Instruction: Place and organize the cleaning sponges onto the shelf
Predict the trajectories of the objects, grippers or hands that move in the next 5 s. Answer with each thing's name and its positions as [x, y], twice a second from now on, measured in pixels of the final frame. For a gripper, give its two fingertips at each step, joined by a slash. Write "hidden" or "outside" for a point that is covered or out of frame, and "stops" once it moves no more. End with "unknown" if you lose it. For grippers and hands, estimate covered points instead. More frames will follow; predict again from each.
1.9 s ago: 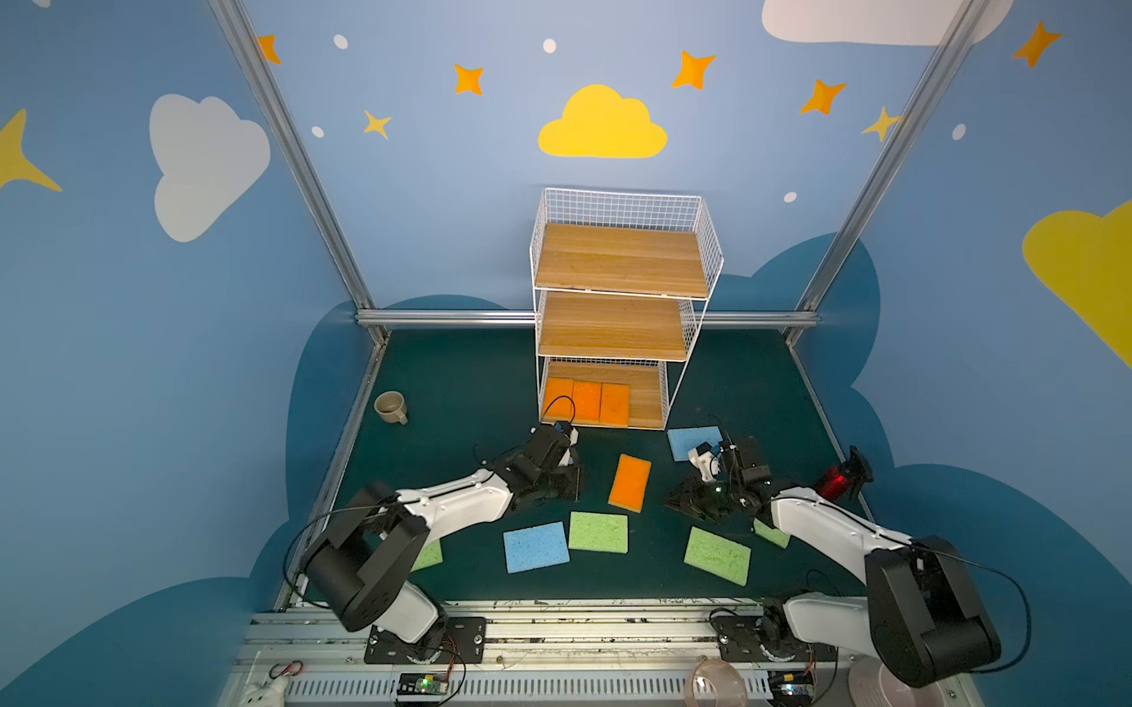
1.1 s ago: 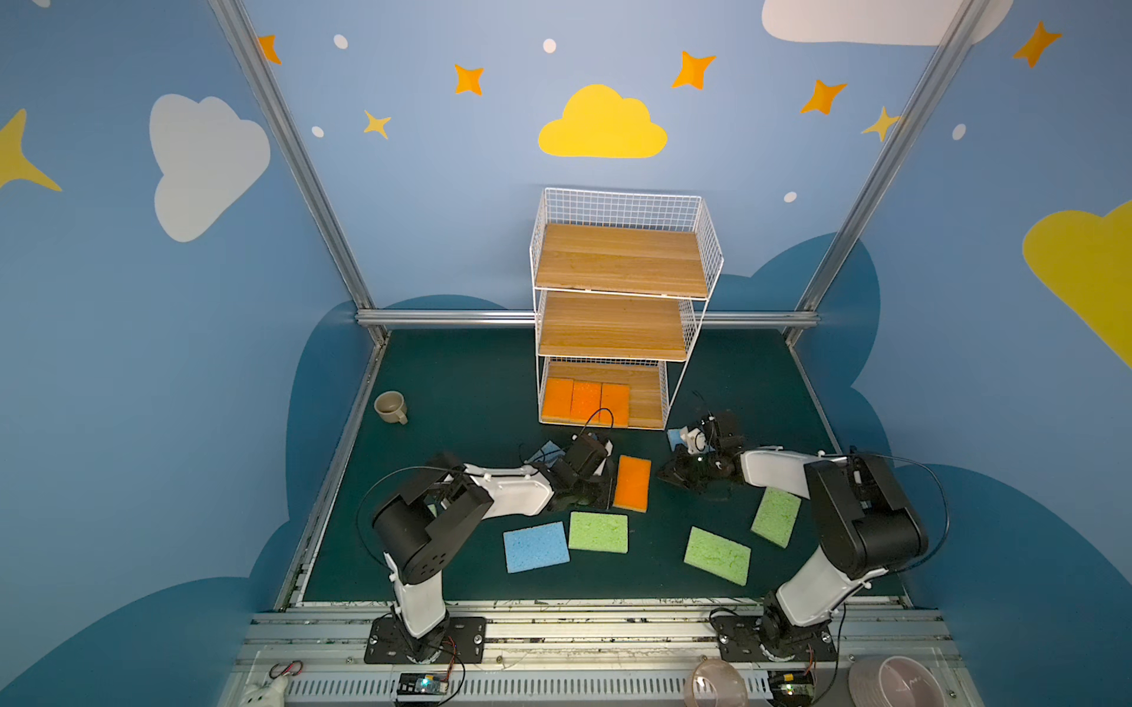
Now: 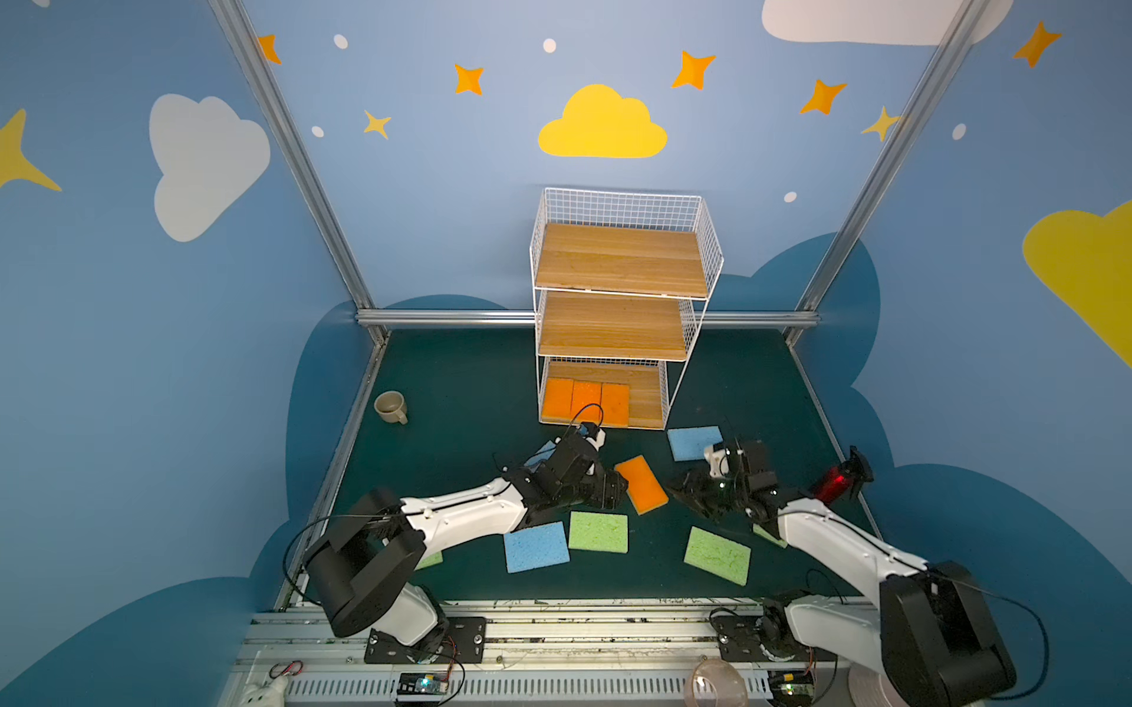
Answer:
orange sponge: [640, 484] [640, 484] [640, 484] [637, 483] [637, 481] [647, 452] [648, 418] [648, 402] stops
robot's left gripper: [594, 480]/[625, 485] [567, 490]/[603, 492] [558, 492]/[595, 493] [554, 492]/[590, 492] [545, 490]/[582, 489] [530, 491]/[567, 489] [523, 490]/[561, 487] stops
robot's right gripper: [667, 484]/[675, 493] [658, 496]/[664, 509] [649, 502]/[653, 513] [645, 502]/[645, 502] [645, 501]/[646, 501] [648, 467]/[648, 467] [646, 437]/[646, 437] [642, 417]/[642, 417] stops

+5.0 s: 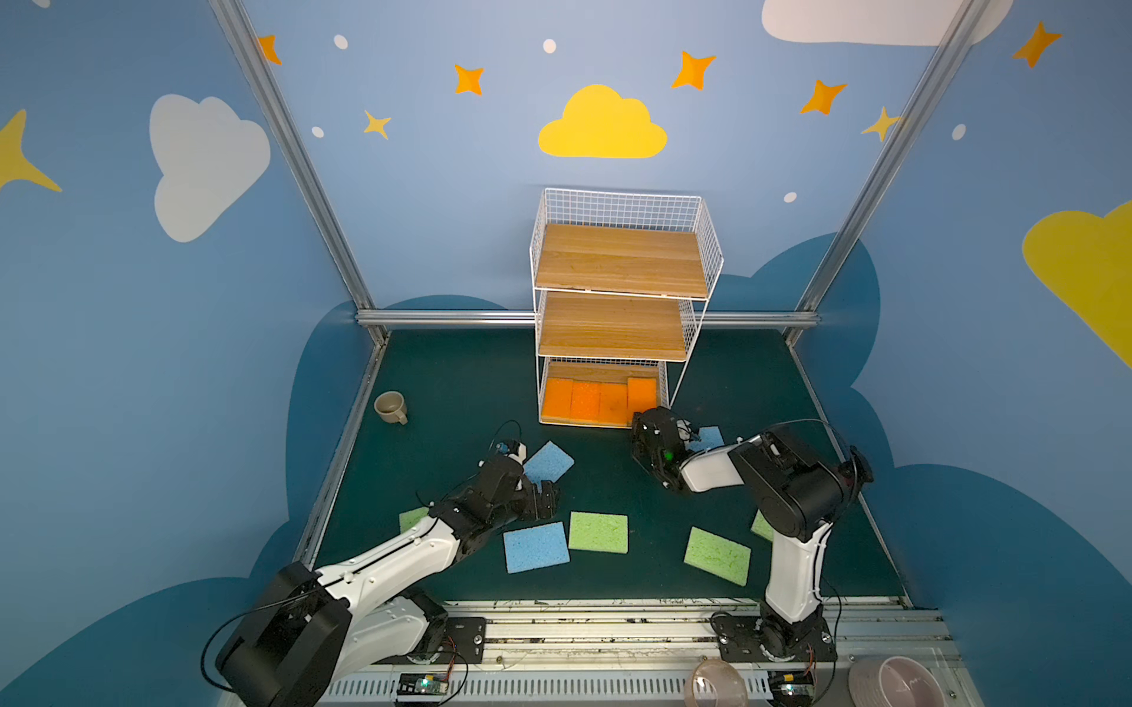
green sponge: [598, 532] [598, 532] [598, 532] [598, 532] [598, 532] [598, 532] [602, 532] [605, 508] [602, 458] [607, 437] [611, 439]
robot's left gripper: [519, 494]/[558, 491] [519, 494]/[558, 491] [518, 494]/[556, 491] [528, 502]/[548, 501] [550, 522]/[569, 523] [567, 519]/[582, 520] [575, 522]/[582, 522] [591, 497]/[591, 497] [566, 449]/[566, 449] [576, 437]/[576, 437] [582, 429]/[582, 429]
robot's right gripper: [638, 412]/[637, 418] [638, 411]/[636, 423] [639, 408]/[638, 425] [644, 422]/[650, 436] [636, 461]/[645, 471] [650, 475]/[660, 484] [653, 475]/[662, 485] [653, 472]/[662, 481] [653, 457]/[662, 465] [651, 440]/[657, 446] [646, 433]/[649, 436]

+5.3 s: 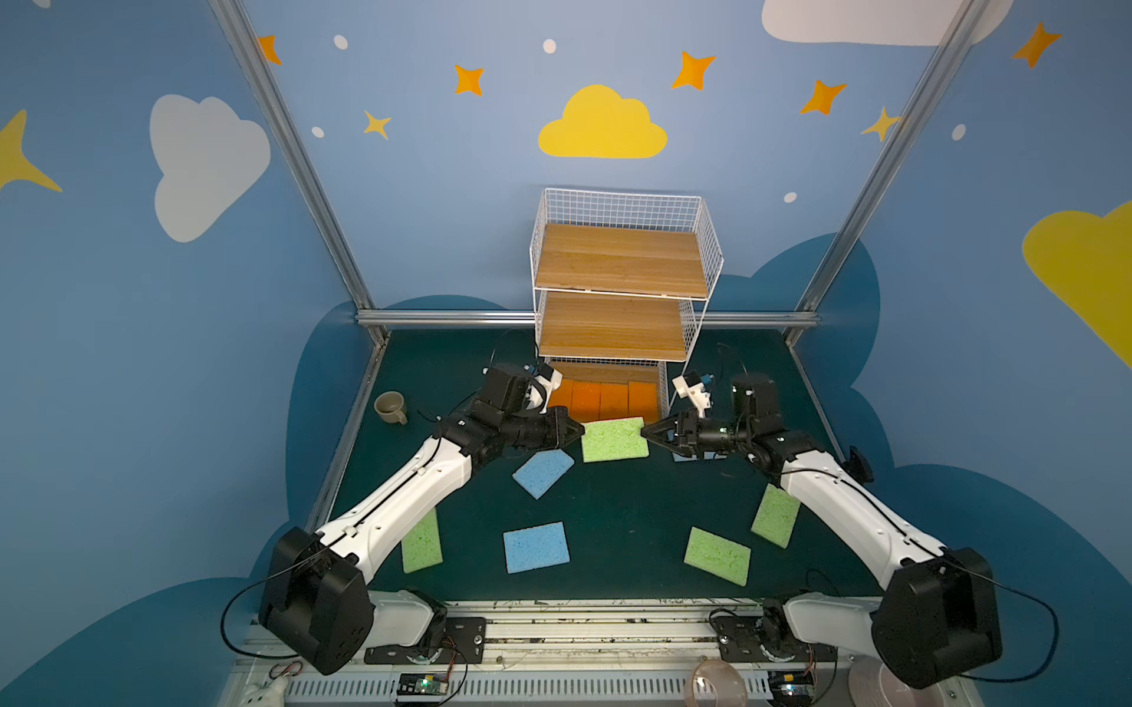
green sponge: [614, 440] [614, 438] [615, 437] [614, 435] [617, 435] [624, 402] [637, 364] [650, 344] [658, 337] [665, 330] [668, 327]
robot's left gripper: [583, 431]/[583, 431] [583, 427]/[583, 427] [583, 426]/[583, 426] [583, 426]/[583, 426] [553, 432]/[586, 426] [514, 463]/[551, 456] [509, 474]/[544, 464] stops
robot's right gripper: [642, 432]/[644, 435] [640, 435]/[644, 438] [641, 435]/[645, 439] [640, 434]/[640, 434] [646, 441]/[646, 441] [652, 428]/[652, 428] [650, 382]/[650, 382] [664, 366]/[664, 366] [666, 361]/[666, 361] [672, 356]/[672, 356] [671, 344]/[668, 352]

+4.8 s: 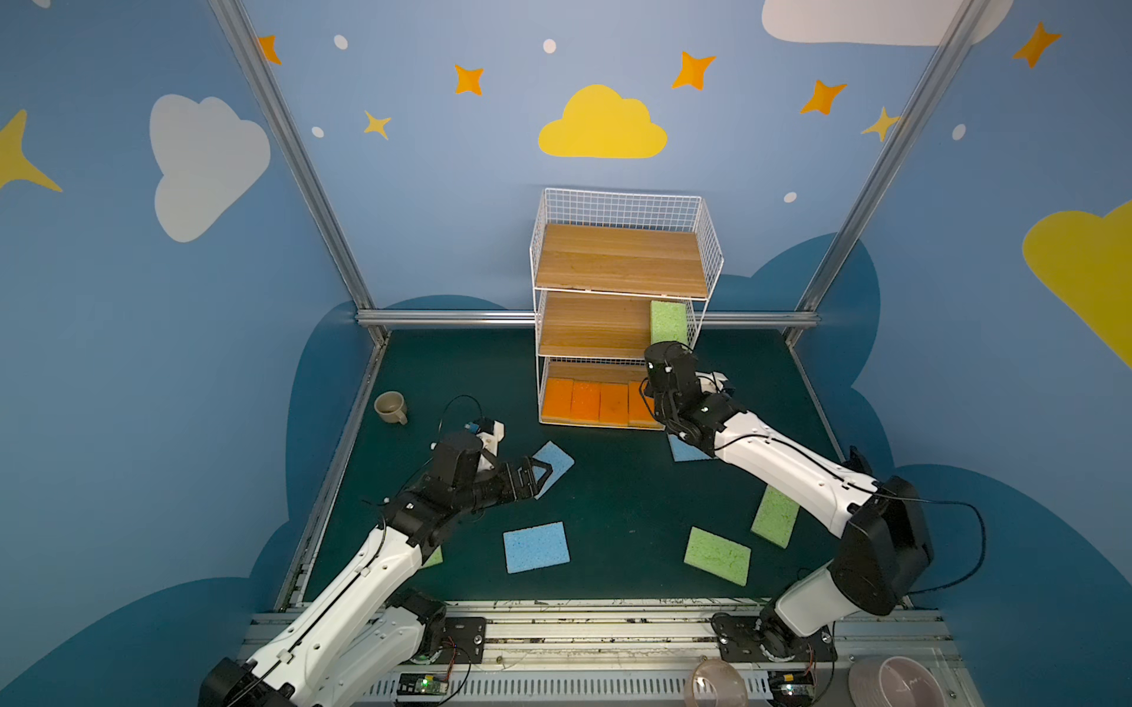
blue sponge: [543, 470] [543, 470] [543, 470] [543, 470] [543, 470] [543, 470] [549, 467] [554, 463] [572, 450] [583, 452] [585, 452]
robot's left gripper: [516, 480]/[549, 469] [516, 480]/[549, 469] [515, 478]/[549, 468] [516, 483]/[548, 472] [516, 493]/[534, 486] [520, 497]/[536, 488] [525, 481]/[535, 476] [530, 477]/[531, 477] [548, 456]/[548, 456] [560, 460]/[560, 460] [561, 459]/[561, 459]
robot's right gripper: [671, 350]/[670, 351] [671, 340]/[665, 352] [674, 347]/[669, 364] [687, 364]/[687, 379] [657, 393]/[664, 403] [634, 410]/[642, 419] [638, 420]/[645, 428] [637, 428]/[644, 436] [625, 445]/[633, 452] [608, 454]/[616, 459] [611, 446]/[620, 451]

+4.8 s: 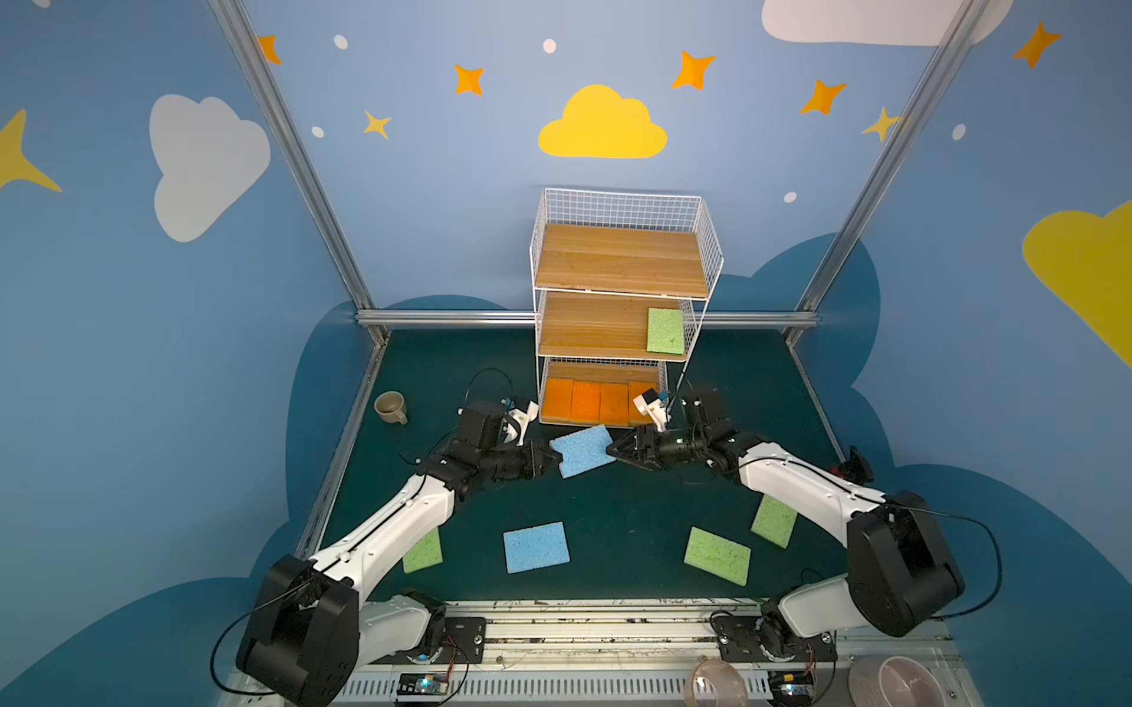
blue sponge: [584, 451] [588, 452] [591, 448] [607, 419] [640, 317] [651, 265] stops
robot's left gripper: [561, 459]/[561, 459] [562, 459]/[562, 459] [565, 456]/[565, 456] [537, 453]/[566, 446] [522, 463]/[554, 454] [523, 473]/[555, 464] [526, 475]/[557, 466] [527, 475]/[558, 467] [526, 475]/[557, 466] [525, 461]/[557, 453] [523, 458]/[557, 450]
robot's right gripper: [608, 450]/[617, 456] [612, 445]/[621, 450] [611, 446]/[612, 447] [626, 430]/[626, 430] [662, 328]/[662, 329] [665, 273]/[665, 273] [661, 268]/[660, 279] [649, 263]/[650, 285] [647, 281]/[654, 307] [646, 307]/[664, 320] [648, 320]/[670, 302]

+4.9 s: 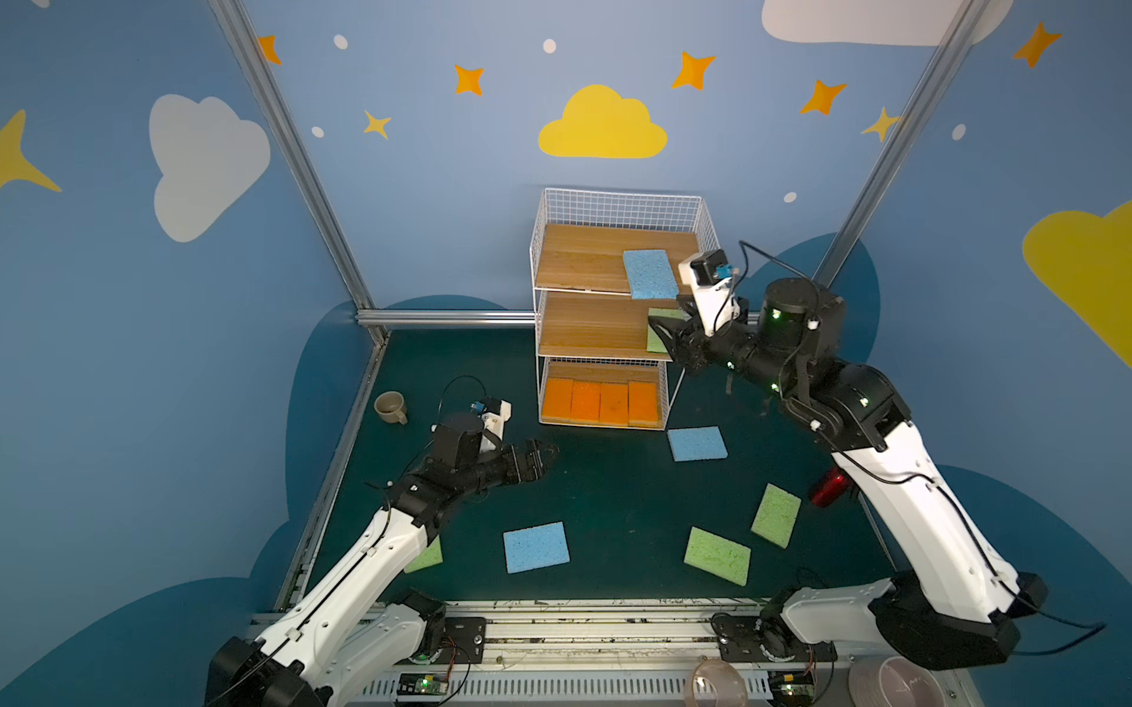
blue sponge: [649, 272] [649, 272] [649, 272] [649, 272] [649, 270] [658, 261] [677, 252] [686, 258] stops
robot's right gripper: [650, 316]/[676, 299] [642, 321]/[655, 301] [636, 309]/[648, 288] [637, 300]/[645, 284] [643, 286]/[643, 285] [651, 275]/[651, 275] [678, 251]/[678, 251] [676, 265]/[676, 265] [674, 279]/[684, 265] [678, 296]/[703, 265] [669, 320]/[700, 284]

